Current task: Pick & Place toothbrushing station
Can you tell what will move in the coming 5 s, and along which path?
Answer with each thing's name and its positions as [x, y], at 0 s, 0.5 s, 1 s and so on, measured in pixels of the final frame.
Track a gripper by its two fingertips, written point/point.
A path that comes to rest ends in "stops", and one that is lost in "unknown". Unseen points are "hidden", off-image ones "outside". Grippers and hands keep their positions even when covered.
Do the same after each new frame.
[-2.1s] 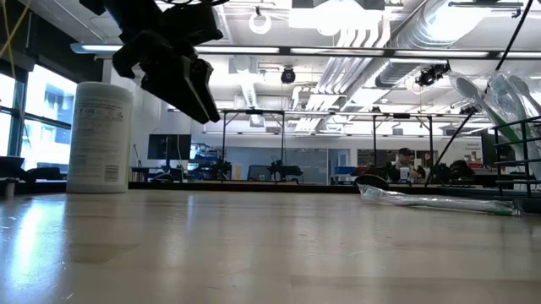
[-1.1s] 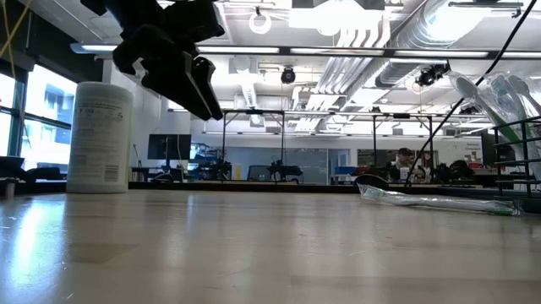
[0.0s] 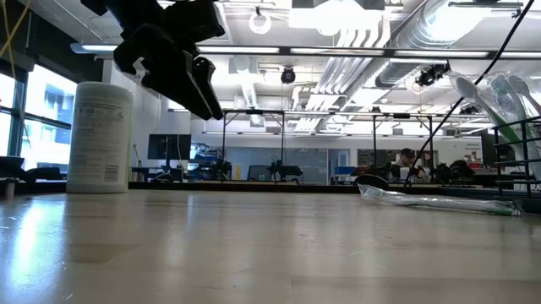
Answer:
robot's left gripper: [220, 118]/[209, 117] [225, 114]/[214, 114] [227, 113]/[217, 112] [250, 77]/[234, 61] outside outside outside outside outside outside outside

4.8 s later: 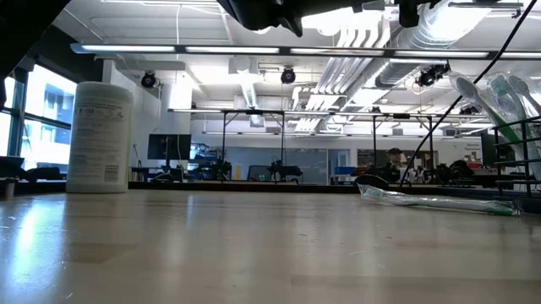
robot's left gripper: outside outside outside outside outside outside outside outside [294, 21]/outside [237, 31]/[223, 10] [216, 53]/[200, 39]
robot's right gripper: outside outside outside outside outside outside outside outside outside outside [355, 29]/[367, 39]

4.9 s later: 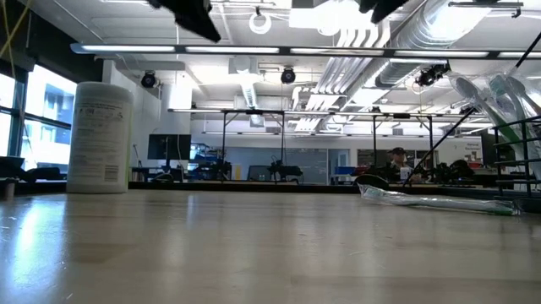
plastic-wrapped green and white toothbrush: [439, 202] [439, 202] [439, 202] [436, 201] [425, 194] [394, 150] [405, 57] [460, 44] [478, 61] [479, 89] [490, 109]
robot's left gripper: [219, 39]/[204, 23] [208, 93]/[192, 81] [209, 98]/[191, 85] [214, 93]/[196, 77] [207, 103]/[186, 87] [202, 112]/[180, 98] [211, 100]/[189, 84] [212, 98]/[189, 81] [211, 97]/[187, 80] [210, 96]/[185, 78] [209, 104]/[184, 86]
robot's right gripper: [366, 13]/[375, 22] [345, 98]/[360, 104] [370, 176]/[385, 176] [377, 211]/[389, 207] [381, 211]/[381, 211] [331, 140]/[332, 140] [359, 19]/[359, 19] outside [433, 35]/[433, 35] [437, 57]/[438, 57] [448, 83]/[448, 83]

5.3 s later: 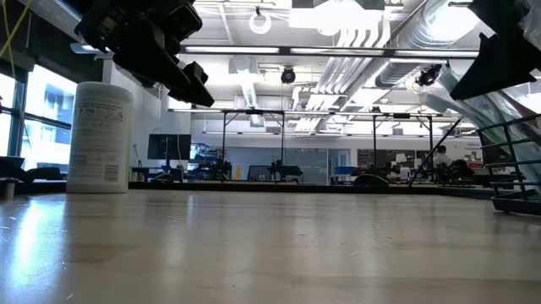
plastic-wrapped green and white toothbrush: [494, 121] [502, 128] [506, 121] stops
robot's left gripper: [210, 103]/[185, 85] [210, 103]/[185, 85] [210, 102]/[187, 84] [210, 102]/[186, 84] [210, 102]/[186, 84] [214, 87]/[194, 69] [224, 92]/[216, 80] [199, 69]/[199, 69] [187, 75]/[187, 75] [183, 91]/[183, 91] [186, 83]/[186, 83]
robot's right gripper: [450, 96]/[450, 96] [469, 103]/[471, 103] [470, 91]/[477, 94] [470, 88]/[488, 96] [469, 46]/[484, 58] outside outside outside [463, 5]/[463, 5] [466, 35]/[466, 35] [471, 63]/[471, 63]

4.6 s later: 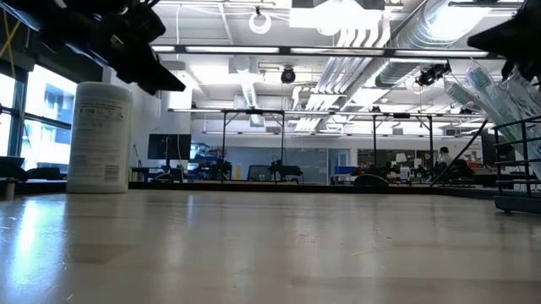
robot's left gripper: [184, 89]/[184, 89] [186, 83]/[186, 83] [185, 81]/[185, 81] [185, 81]/[185, 81] [185, 79]/[185, 79] [184, 79]/[184, 79] [184, 80]/[184, 80] [183, 78]/[183, 78] [182, 77]/[182, 77] [178, 77]/[178, 77] [140, 67]/[140, 67]
robot's right gripper: [468, 38]/[468, 38] [470, 63]/[470, 63] [448, 84]/[448, 84] [448, 93]/[448, 93] [448, 93]/[448, 93] [441, 27]/[441, 27] outside outside [421, 26]/[421, 26] [415, 59]/[415, 59] [412, 73]/[412, 73]

